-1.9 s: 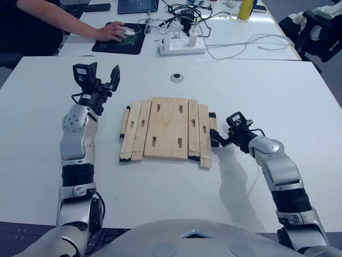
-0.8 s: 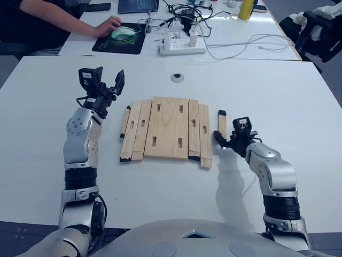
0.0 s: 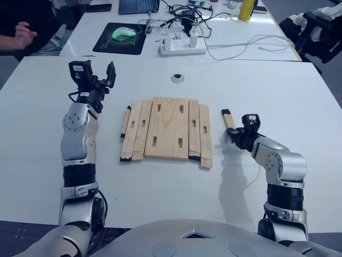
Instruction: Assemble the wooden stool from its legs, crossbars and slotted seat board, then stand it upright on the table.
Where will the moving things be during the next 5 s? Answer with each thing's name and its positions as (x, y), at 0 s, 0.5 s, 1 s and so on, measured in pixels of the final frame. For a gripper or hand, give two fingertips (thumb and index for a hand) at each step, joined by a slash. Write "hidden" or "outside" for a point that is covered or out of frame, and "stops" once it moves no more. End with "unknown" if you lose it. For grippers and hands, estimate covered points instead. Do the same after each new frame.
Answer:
short wooden crossbar with black ends: (230, 124) (227, 73) (205, 57) (183, 74) (179, 81) (175, 80) (164, 78) (148, 82) (124, 99) (118, 109) (117, 111)
left gripper: (90, 60)/(112, 61) (110, 57)/(129, 55) (160, 53)/(173, 52) (172, 57)/(185, 55) (171, 59)/(183, 58) (170, 59)/(178, 61) (158, 57)/(165, 60) (141, 61)/(148, 64) (117, 81)/(123, 82) (109, 94)/(115, 94) (107, 97)/(113, 98)
right gripper: (227, 130)/(237, 128) (223, 81)/(234, 80) (203, 71)/(213, 66) (182, 86)/(191, 80) (178, 93)/(187, 86) (177, 92)/(186, 85) (181, 93)/(191, 85) (191, 95)/(203, 88) (197, 97)/(209, 92) (192, 99)/(204, 93) (190, 101)/(202, 95)

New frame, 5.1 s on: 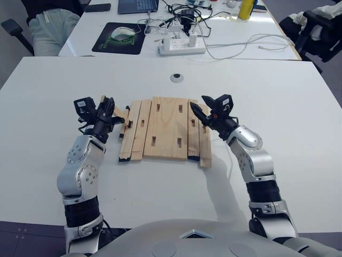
short wooden crossbar with black ends: (116, 111) (120, 111) (119, 112) (121, 113) (124, 114) (126, 116) (128, 116) (129, 116) (128, 116) (125, 115) (125, 115)
left gripper: (107, 97)/(112, 98) (112, 97)/(117, 97) (111, 96)/(117, 97) (114, 97)/(120, 98) (119, 100)/(124, 100) (123, 102)/(128, 102) (124, 104)/(132, 104) (123, 106)/(136, 106) (120, 99)/(138, 101) (114, 68)/(133, 72) (111, 41)/(127, 44)
right gripper: (190, 102)/(201, 96) (189, 101)/(201, 95) (188, 102)/(200, 96) (187, 102)/(198, 95) (185, 100)/(195, 93) (183, 99)/(192, 92) (182, 99)/(191, 92) (181, 101)/(190, 94) (180, 103)/(189, 97) (180, 106)/(189, 100) (181, 108)/(189, 102)

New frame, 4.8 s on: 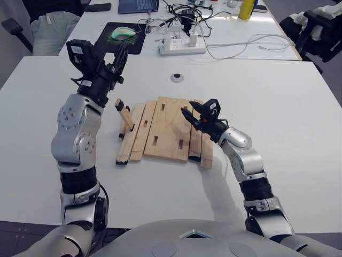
short wooden crossbar with black ends: (125, 115) (124, 115) (124, 115) (126, 116) (126, 118) (124, 122) (125, 123) (129, 122) (133, 120) stops
left gripper: (107, 37)/(126, 42) (116, 46)/(127, 47) (123, 63)/(130, 63) (116, 37)/(124, 36) (115, 35)/(123, 34) (122, 71)/(129, 71) (126, 86)/(132, 86) (124, 69)/(131, 68) (122, 51)/(130, 51) (127, 72)/(134, 72) (129, 75)/(135, 74)

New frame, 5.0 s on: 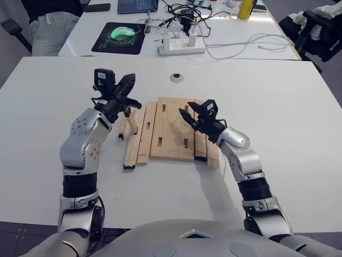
left gripper: (129, 75)/(135, 74) (129, 65)/(136, 64) (126, 54)/(133, 54) (122, 46)/(130, 44) (122, 46)/(130, 45) (123, 65)/(130, 64) (121, 51)/(129, 51) (104, 76)/(113, 80) (109, 119)/(116, 128) (122, 144)/(131, 159) (123, 147)/(134, 165)
right gripper: (179, 108)/(188, 102) (179, 108)/(188, 102) (179, 108)/(188, 102) (179, 108)/(188, 102) (179, 108)/(188, 102) (178, 109)/(187, 103) (178, 111)/(187, 104) (186, 113)/(195, 108) (190, 114)/(200, 109) (189, 114)/(199, 109) (187, 114)/(197, 108)
hand on the left: outside outside outside (67, 10)/(74, 14) (91, 6)/(98, 9) (101, 5)/(107, 7) (109, 1)/(115, 2) stops
hand on the right: outside outside outside (109, 2)/(114, 3) (99, 2)/(104, 3) (96, 3)/(100, 5) outside outside outside outside outside

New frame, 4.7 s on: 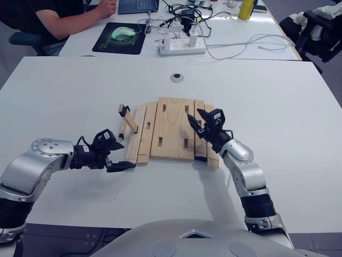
short wooden crossbar with black ends: (129, 119) (126, 117) (124, 115) (123, 113) (123, 111) (123, 111) (127, 110) (121, 92) (133, 39) (149, 15) (165, 28)
short wooden crossbar with black ends: (125, 123) (124, 122) (124, 122) (124, 122) (123, 122) (123, 121) (124, 120) (123, 115) stops
wooden leg with black tip: (136, 135) (134, 134) (131, 133) (130, 131) (129, 130) (131, 130) (133, 128) (130, 108) (158, 60) (183, 40) (202, 54)
left gripper: (125, 147)/(136, 165) (123, 147)/(132, 164) (121, 148)/(129, 163) (118, 146)/(128, 160) (115, 142)/(128, 155) (120, 139)/(134, 150) (120, 139)/(131, 146) (116, 125)/(128, 127) (139, 87)/(151, 94) (155, 73)/(165, 83) (164, 87)/(173, 98)
right gripper: (187, 114)/(197, 109) (186, 114)/(196, 108) (185, 114)/(195, 108) (185, 113)/(194, 107) (184, 113)/(194, 107) (184, 115)/(193, 110) (184, 113)/(193, 107) (184, 112)/(193, 107) (199, 81)/(205, 77) (218, 52)/(215, 50) (237, 30)/(222, 34)

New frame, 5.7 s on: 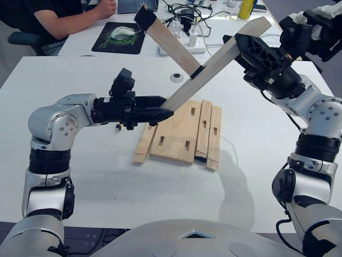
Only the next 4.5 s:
short wooden crossbar with black ends: (170, 43) (169, 56) (175, 75) (182, 95) (185, 107) (183, 110) (181, 114) (176, 120) (174, 117) (174, 110)
wooden leg with black tip: (208, 71) (205, 80) (210, 93) (214, 107) (216, 115) (215, 117) (213, 119) (209, 124) (206, 123) (205, 116)
slotted wooden seat board: (177, 130) (177, 130) (177, 130) (177, 130) (177, 130) (177, 130) (177, 130) (177, 130) (175, 126) (174, 120)
left gripper: (167, 100)/(174, 113) (169, 101)/(173, 115) (147, 102)/(153, 116) (125, 104)/(134, 117) (112, 105)/(122, 118) (113, 107)/(124, 120) (114, 109)/(125, 121) (114, 109)/(125, 121) (113, 110)/(124, 122) (114, 112)/(125, 124)
right gripper: (236, 35)/(224, 36) (226, 48)/(219, 48) (224, 68)/(221, 64) (223, 88)/(223, 80) (222, 101)/(223, 91) (219, 104)/(221, 93) (216, 109)/(217, 96) (208, 120)/(211, 104) (204, 121)/(209, 105) (203, 115)/(207, 100)

